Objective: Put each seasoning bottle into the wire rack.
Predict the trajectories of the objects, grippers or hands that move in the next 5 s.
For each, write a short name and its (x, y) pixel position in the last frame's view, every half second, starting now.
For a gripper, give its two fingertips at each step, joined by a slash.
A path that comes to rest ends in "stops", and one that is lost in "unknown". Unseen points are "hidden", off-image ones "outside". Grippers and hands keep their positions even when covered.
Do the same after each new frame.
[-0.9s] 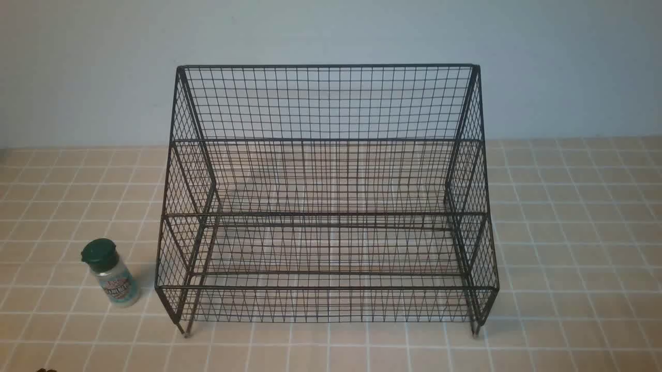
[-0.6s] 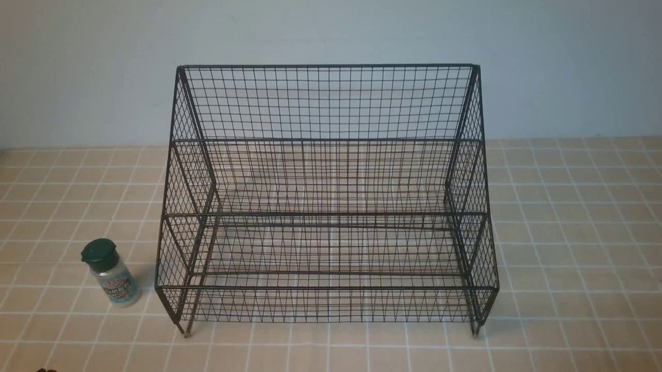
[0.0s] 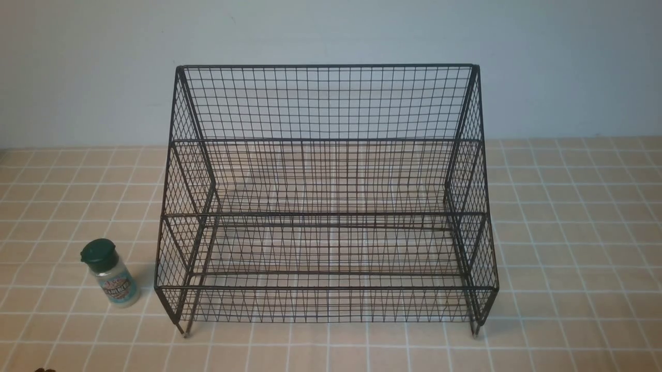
seasoning bottle with green cap: (110, 273) (110, 273) (110, 273) (110, 273) (110, 273) (110, 273) (106, 274) (61, 212) (142, 192) (221, 232) (231, 254)
robot's left gripper: outside outside (78, 256)/(78, 256) (29, 258)/(30, 258) (56, 223)/(72, 225) (71, 240)/(122, 255) (95, 256)/(120, 264) (50, 203)/(79, 210) (108, 138)/(143, 149) (216, 214)/(244, 228) (228, 238)/(253, 253)

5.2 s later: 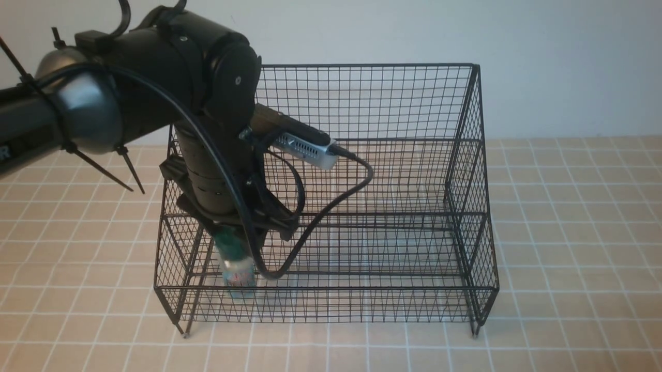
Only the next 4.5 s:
robot's left gripper: (225, 237)/(255, 254) (220, 233)/(260, 256) (171, 86)/(171, 86) outside (15, 357)/(15, 357) (18, 356)/(18, 356) outside outside stops

